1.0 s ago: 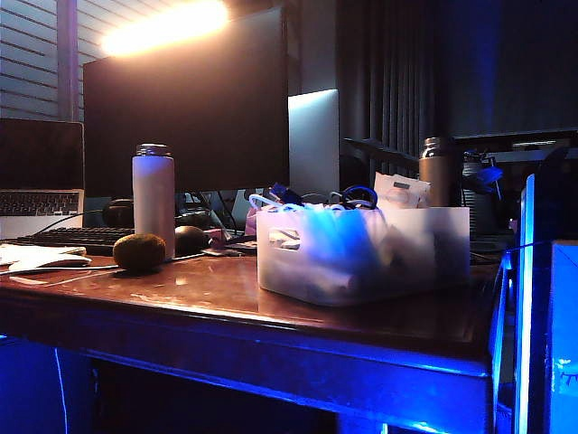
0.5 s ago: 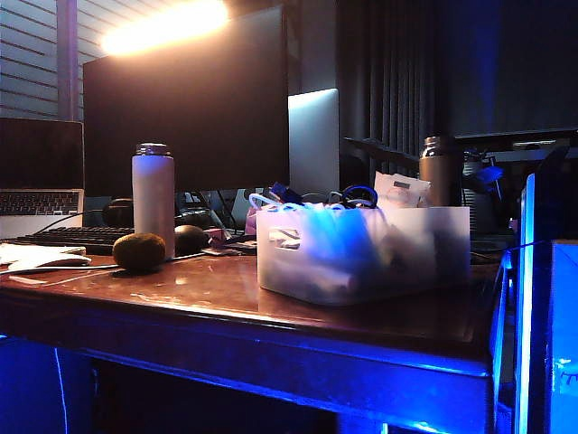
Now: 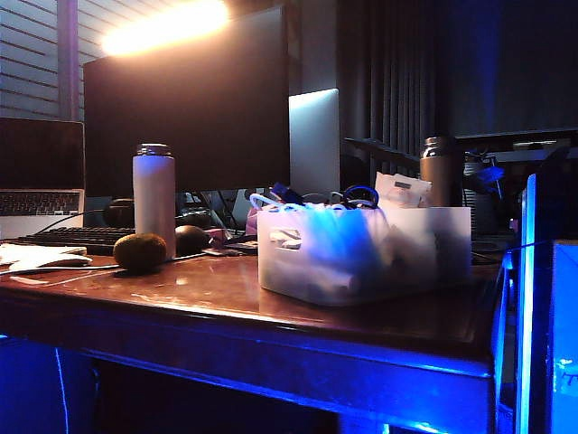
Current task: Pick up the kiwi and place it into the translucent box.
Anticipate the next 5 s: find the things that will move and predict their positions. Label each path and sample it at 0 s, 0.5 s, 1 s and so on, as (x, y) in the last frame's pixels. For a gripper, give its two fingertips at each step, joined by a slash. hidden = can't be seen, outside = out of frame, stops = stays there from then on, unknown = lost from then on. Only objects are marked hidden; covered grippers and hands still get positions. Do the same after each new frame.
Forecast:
brown kiwi: (140, 252) (140, 252) (140, 252) (139, 252) (136, 251) (142, 244) (181, 213) (261, 163) (327, 133) (327, 157) (327, 189)
robot's left gripper: outside (79, 74)/(81, 74) (127, 188)/(151, 191) (123, 214)/(158, 232) (125, 249)/(158, 269) (135, 244)/(155, 256) (165, 224)/(185, 234) (271, 144)/(290, 138) (336, 139)/(355, 116) (331, 162)/(355, 141) (328, 161)/(363, 132)
robot's right gripper: outside outside (465, 35)/(465, 35) (460, 42)/(460, 42) (457, 36)/(457, 36) (456, 34)/(456, 34) (458, 35)/(458, 35) (484, 90)/(484, 90) (488, 95)/(488, 95) (451, 103)/(451, 103) (450, 101)/(450, 101)

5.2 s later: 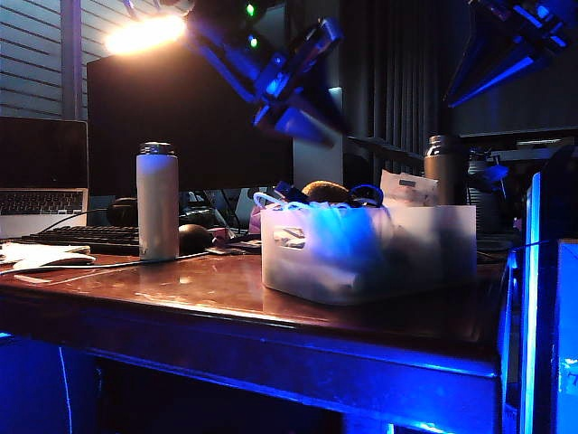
robot's left gripper: (338, 148)/(357, 133) outside outside outside outside outside outside outside outside outside outside
robot's right gripper: (449, 99)/(449, 99) outside outside outside outside outside outside outside outside outside outside

